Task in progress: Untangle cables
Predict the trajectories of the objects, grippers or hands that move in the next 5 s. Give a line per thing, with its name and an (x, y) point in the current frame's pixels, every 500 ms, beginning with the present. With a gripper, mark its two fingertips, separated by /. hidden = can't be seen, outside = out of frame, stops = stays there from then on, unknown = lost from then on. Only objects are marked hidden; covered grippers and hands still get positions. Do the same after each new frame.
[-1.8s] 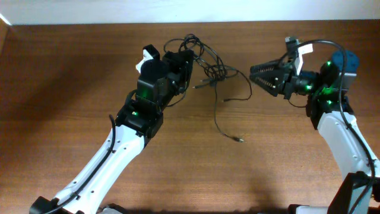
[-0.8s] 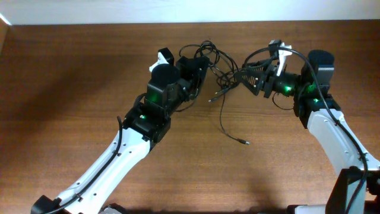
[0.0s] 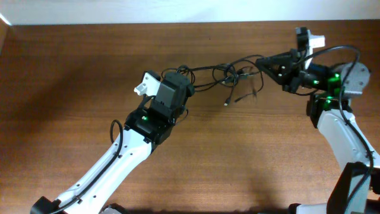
tangled black cables: (222, 76) (208, 87) (210, 66) (227, 61) (230, 61) (233, 62) (238, 68) (234, 70) (229, 72) (224, 74) (220, 75)
robot's left gripper: (180, 83)/(180, 83) (158, 93)/(158, 93) (189, 61)/(189, 61) (207, 47)/(207, 47) (210, 47)/(210, 47) (217, 51)/(217, 51) (220, 57)/(220, 57) (217, 56)/(217, 56) (201, 70)/(201, 70) (181, 83)/(181, 83) (202, 61)/(202, 61)
robot's right gripper: (259, 62)/(259, 62) (296, 60)/(296, 60) (289, 64)/(289, 59) (265, 75)/(264, 66) (257, 82)/(256, 71) (251, 74)/(255, 63) (251, 77)/(255, 62) (252, 76)/(252, 73) (252, 77)/(252, 77) (255, 72)/(255, 72) (252, 80)/(252, 73)

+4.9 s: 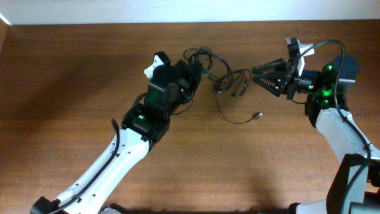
tangled black cables: (220, 76) (223, 71) (225, 88) (226, 104) (223, 100) (219, 64) (215, 65) (219, 87) (223, 110) (223, 119) (217, 108)
robot's left gripper: (199, 65)/(199, 65) (205, 57)/(205, 57) (219, 63)/(219, 63) (196, 93)/(196, 93) (203, 82)/(203, 82) (200, 50)/(200, 50) (195, 50)/(195, 50) (191, 71)/(191, 71) (234, 101)/(234, 101) (220, 112)/(220, 112) (206, 93)/(206, 93)
robot's right gripper: (253, 78)/(252, 71) (249, 82)/(250, 72) (250, 77)/(250, 75) (252, 73)/(252, 73) (252, 85)/(252, 63) (250, 82)/(247, 72) (228, 90)/(225, 78) (257, 73)/(258, 64) (256, 76)/(259, 62) (244, 93)/(246, 62) (229, 101)/(227, 69)

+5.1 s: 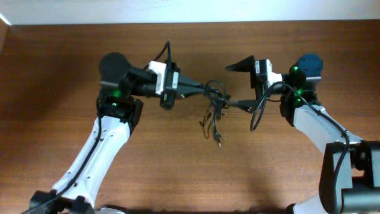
tangled black cables: (216, 106) (232, 105) (235, 103) (229, 94) (241, 92) (253, 91) (265, 89) (248, 91) (231, 92) (212, 78) (203, 63)
robot's left gripper: (209, 91)/(209, 91) (227, 80)/(227, 80) (234, 81)/(234, 81) (229, 74)/(229, 74) (227, 75)/(227, 75) (225, 79)/(225, 79) (225, 82)/(225, 82) (215, 78)/(215, 78) (212, 76)/(212, 76) (184, 49)/(184, 49) (186, 37)/(186, 37)
robot's right gripper: (227, 102)/(225, 70) (224, 104)/(221, 72) (224, 98)/(222, 78) (223, 92)/(222, 82) (229, 84)/(229, 82) (261, 70)/(261, 70) (296, 88)/(296, 88) (292, 114)/(292, 114) (286, 135)/(287, 136) (289, 117)/(298, 142) (287, 107)/(294, 129)

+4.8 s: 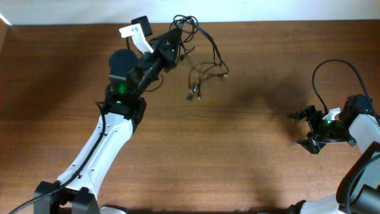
tangled black cables: (198, 55) (211, 76) (212, 78) (215, 87) (222, 90) (234, 85) (246, 81) (240, 91) (234, 101) (227, 112) (218, 127)
robot's left gripper: (180, 31)/(180, 31) (197, 53)/(197, 53) (202, 59)/(202, 59) (210, 62)/(210, 62) (204, 51)/(204, 51) (206, 44)/(223, 71) (198, 52)/(216, 76) (202, 52)/(218, 79) (204, 57)/(216, 77) (204, 70)/(211, 94) (195, 92)/(197, 99)
robot's right gripper: (288, 117)/(298, 141) (269, 88)/(271, 94) (234, 80)/(235, 56) (227, 79)/(229, 57) (224, 82)/(225, 62) (225, 72)/(225, 72) (250, 61)/(250, 61) (248, 66)/(248, 66) (238, 74)/(238, 74) (207, 97)/(207, 97) (192, 116)/(192, 116)

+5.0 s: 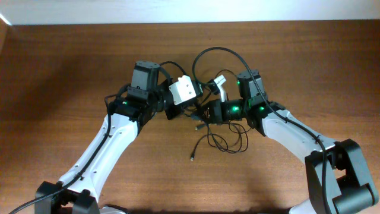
tangled black cables: (218, 127) (217, 121) (216, 114) (212, 107) (204, 99) (199, 96) (211, 110) (216, 119) (223, 112) (230, 107) (220, 107)
robot's left gripper: (195, 92)/(197, 99) (192, 73)/(206, 84) (183, 67)/(206, 62) (195, 64)/(195, 64) (170, 60)/(170, 60) (192, 92)/(192, 92) (208, 103)/(208, 103) (219, 108)/(219, 108) (220, 90)/(218, 121) (226, 84)/(231, 101) (227, 91)/(227, 91)
robot's right gripper: (192, 116)/(192, 116) (204, 78)/(204, 78) (193, 70)/(193, 70) (191, 73)/(191, 72) (194, 74)/(213, 54) (254, 85)/(259, 60) (231, 99)/(229, 69) (223, 89)/(223, 88) (235, 79)/(235, 79) (240, 75)/(240, 75) (243, 88)/(244, 62)

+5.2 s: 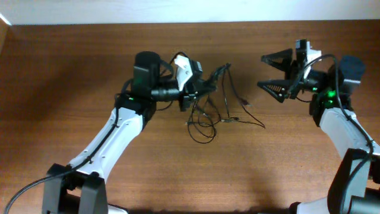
tangled black cables: (216, 107) (216, 103) (216, 99) (216, 96) (218, 97) (222, 97) (221, 95) (221, 95) (221, 94) (221, 95) (220, 99)
robot's left gripper: (216, 88)/(216, 88) (219, 78)/(219, 78) (217, 72)/(217, 72) (212, 73)/(212, 73) (211, 75)/(211, 75) (223, 80)/(223, 80) (214, 76)/(214, 76) (203, 70)/(203, 70) (216, 76)/(216, 76) (216, 76)/(216, 76) (210, 74)/(210, 74)
robot's right gripper: (258, 82)/(261, 59) (252, 78)/(250, 69) (228, 68)/(233, 70) (218, 68)/(222, 68) (217, 69)/(221, 70) (220, 67)/(221, 67) (218, 70)/(218, 70) (218, 69)/(220, 70) (219, 69)/(221, 69) (222, 71)/(222, 71) (234, 69)/(234, 69)

